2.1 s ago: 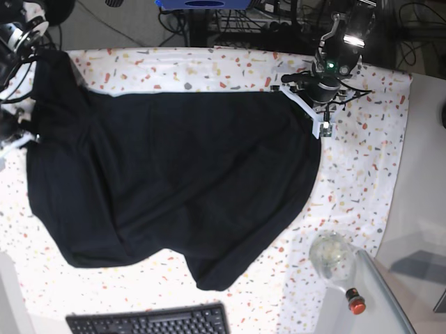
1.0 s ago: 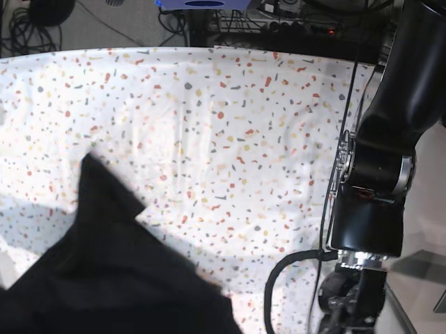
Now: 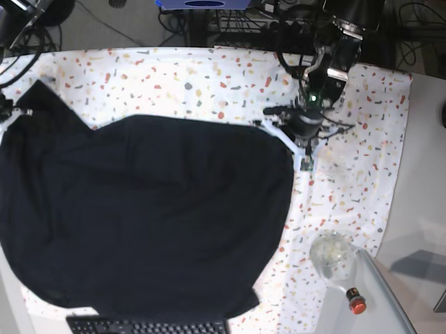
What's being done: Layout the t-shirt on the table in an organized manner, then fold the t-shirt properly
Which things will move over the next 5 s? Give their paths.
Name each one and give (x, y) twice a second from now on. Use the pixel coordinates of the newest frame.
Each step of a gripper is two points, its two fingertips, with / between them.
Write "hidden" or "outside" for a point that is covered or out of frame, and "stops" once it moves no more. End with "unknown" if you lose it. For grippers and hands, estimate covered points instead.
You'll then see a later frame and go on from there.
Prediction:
black t-shirt: (136, 212) (139, 200) (139, 199) (139, 198) (139, 198) (139, 198) (139, 198) (140, 198) (142, 192) (155, 175) (152, 188)
robot's left gripper: (289, 155)/(287, 155) (295, 138)/(294, 138) (293, 132)/(292, 132) (317, 150)/(269, 149) (329, 113)/(296, 127) (318, 127)/(285, 139) (305, 123)/(305, 123) (305, 120)/(305, 120) (310, 115)/(310, 115) (324, 96)/(324, 96) (321, 122)/(321, 122)
robot's right gripper: (13, 133)/(12, 133) (0, 139)/outside (8, 149)/outside outside (8, 103)/outside (10, 100)/outside (0, 117)/outside (18, 123)/(0, 115) (10, 114)/(9, 114) (6, 98)/(6, 98) outside

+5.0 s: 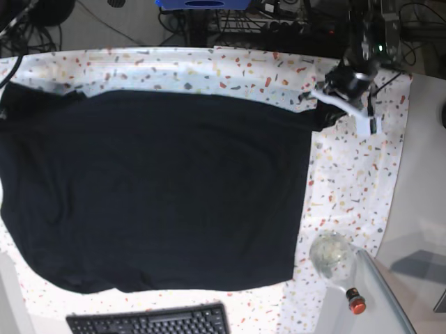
black t-shirt: (152, 188) (148, 205) (148, 209) (148, 215) stops
robot's left gripper: (321, 122)/(321, 122) (310, 173)/(309, 173) (306, 195)/(306, 195) (306, 205)/(306, 205) (299, 208)/(293, 210) (361, 174)/(332, 193) (364, 131)/(335, 147) (363, 131)/(334, 147) (362, 131)/(333, 147) (354, 125)/(320, 134) (327, 130)/(293, 140)
robot's right gripper: outside (12, 183)/(12, 182) (18, 208)/(17, 208) (10, 214)/(10, 213) (10, 215)/outside (14, 156)/outside (24, 146)/(10, 133) (23, 140)/(23, 140) (17, 207)/(17, 207) (25, 263)/(25, 263) (31, 259)/outside

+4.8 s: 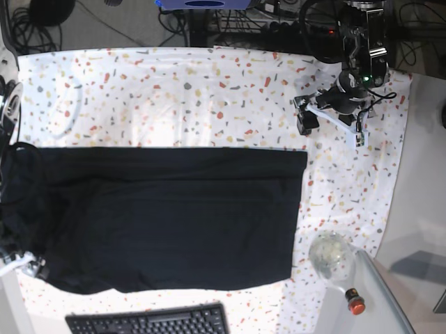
robot's left gripper: (337, 125)/(301, 131) (321, 138)/(289, 150) (327, 135)/(295, 145) (296, 153)/(257, 145) (187, 261)/(135, 248) (156, 233)/(111, 223) (160, 237)/(116, 230) (160, 218)/(116, 210) (196, 209)/(152, 198) (314, 161)/(276, 162) (331, 122)/(296, 126)
robot's right gripper: (40, 278)/(13, 264) (24, 240)/outside (107, 176)/(79, 188) (89, 166)/(53, 177) (96, 148)/(62, 168) (112, 147)/(74, 167) (133, 136)/(93, 161) (133, 160)/(98, 181) (112, 173)/(111, 173) (108, 152)/(106, 153) (107, 157)/(107, 157)

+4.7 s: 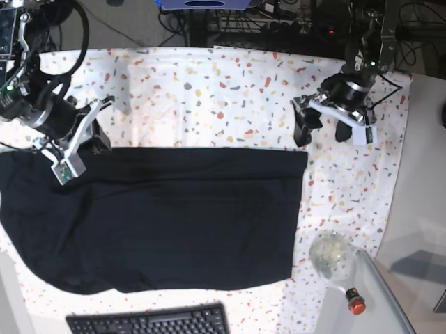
black t-shirt: (148, 217) (148, 217) (148, 217) (149, 217) (150, 216) (157, 211) (163, 208) (164, 208) (170, 200) (176, 191) (178, 198)
robot's left gripper: (333, 140)/(298, 143) (332, 125)/(298, 130) (323, 146)/(291, 156) (315, 161)/(285, 174) (300, 158)/(298, 159) (310, 149)/(309, 150) (317, 146)/(316, 147) (319, 146)/(317, 146) (337, 138)/(336, 138) (348, 162)/(346, 162) (365, 231)/(364, 231)
robot's right gripper: (107, 155)/(107, 155) (92, 159)/(92, 159) (50, 153)/(41, 151) (51, 155)/(39, 152) (7, 155)/outside (9, 159)/(2, 141) (14, 160)/(10, 141) (9, 156)/(9, 155) outside (12, 183)/(11, 183) outside

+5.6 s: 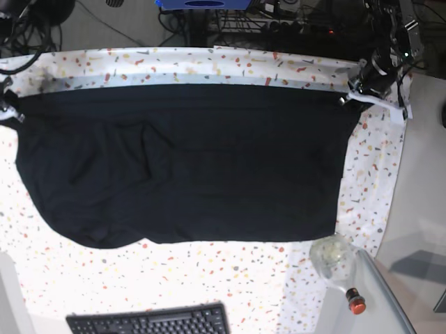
black t-shirt: (183, 164) (186, 147) (186, 146) (185, 155) (178, 211) (140, 292) (119, 262) (163, 201) (174, 160) (180, 144) (184, 138)
robot's left gripper: (357, 109)/(356, 109) (356, 92)/(355, 93) (356, 94)/(355, 94) (362, 115)/(361, 116) (355, 234)/(353, 235) outside outside (319, 178)/(318, 178) (344, 132)/(343, 132) (359, 97)/(358, 97) (368, 91)/(363, 92)
robot's right gripper: (9, 121)/(9, 120) (23, 91)/(22, 91) (28, 91)/(27, 90) (16, 109)/(16, 109) outside outside outside (11, 150)/(11, 150) (13, 101)/(12, 101) (15, 94)/(14, 94) (19, 85)/(19, 85)

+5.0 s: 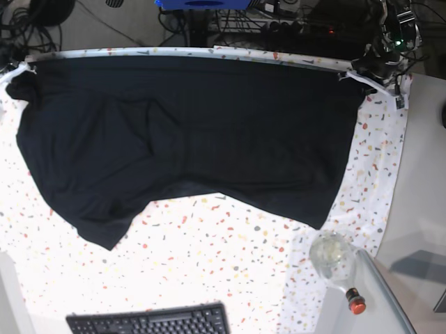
robot's left gripper: (373, 90)/(364, 92) (416, 129)/(390, 139) (336, 182)/(336, 182) (337, 163)/(337, 163) (337, 159)/(337, 159) (340, 204)/(340, 204) (326, 199)/(326, 199) (344, 186)/(344, 186) (351, 191)/(351, 191) (394, 154)/(394, 154) (412, 117)/(412, 117)
robot's right gripper: (19, 86)/(18, 86) (9, 117)/outside (25, 194)/(25, 194) (44, 179)/(44, 179) (29, 173)/(29, 173) (22, 176)/(22, 176) (21, 175)/(21, 175) (17, 173)/(17, 173) (17, 190)/(17, 190) (51, 225)/(31, 216) (59, 218)/(36, 209)

